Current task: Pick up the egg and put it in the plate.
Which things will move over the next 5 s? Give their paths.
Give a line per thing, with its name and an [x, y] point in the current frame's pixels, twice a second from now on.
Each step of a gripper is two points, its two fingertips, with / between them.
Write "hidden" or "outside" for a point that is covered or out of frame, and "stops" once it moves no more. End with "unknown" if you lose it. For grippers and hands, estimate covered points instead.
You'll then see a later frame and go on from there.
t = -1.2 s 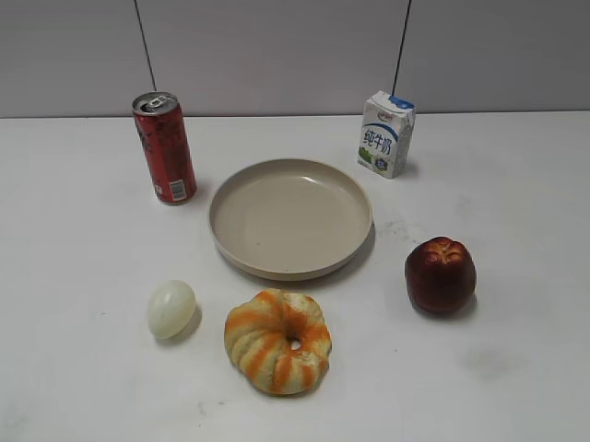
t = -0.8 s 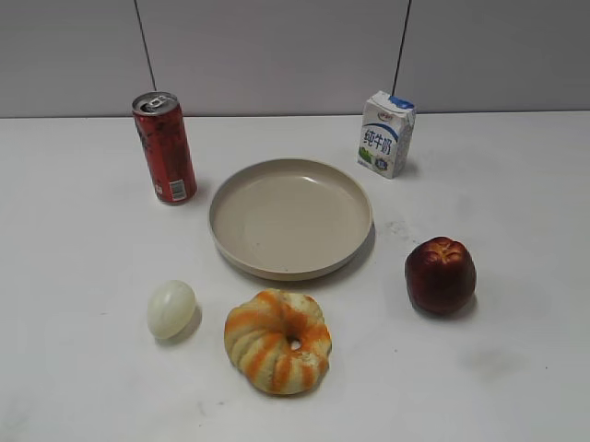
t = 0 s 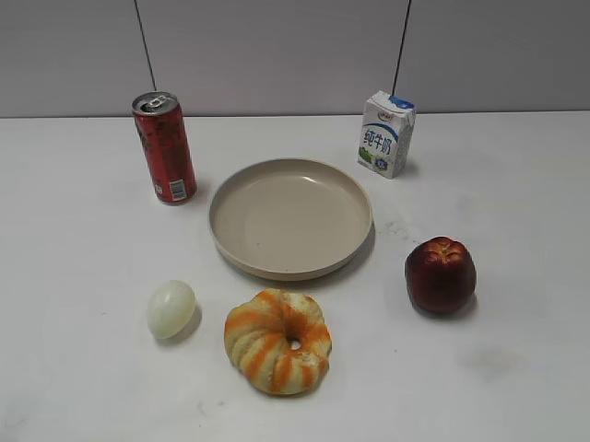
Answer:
pale white egg: [171, 308] [171, 308] [171, 308] [170, 309] [173, 293] [207, 228] [252, 196] [265, 233] [270, 230] stops
robot's left gripper: outside outside [80, 232]/[134, 249] [149, 295]/[194, 313] [160, 308]/[193, 322] [202, 202]/[236, 211] [252, 202]/[284, 209] [249, 225]/[295, 237] [210, 142]/[261, 162] [53, 56]/[116, 87] outside

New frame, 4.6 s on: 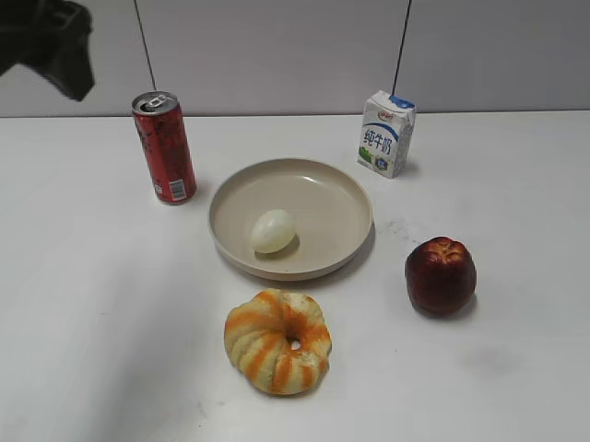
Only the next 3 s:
robot's left gripper: [11, 64]/[75, 93] outside outside stops

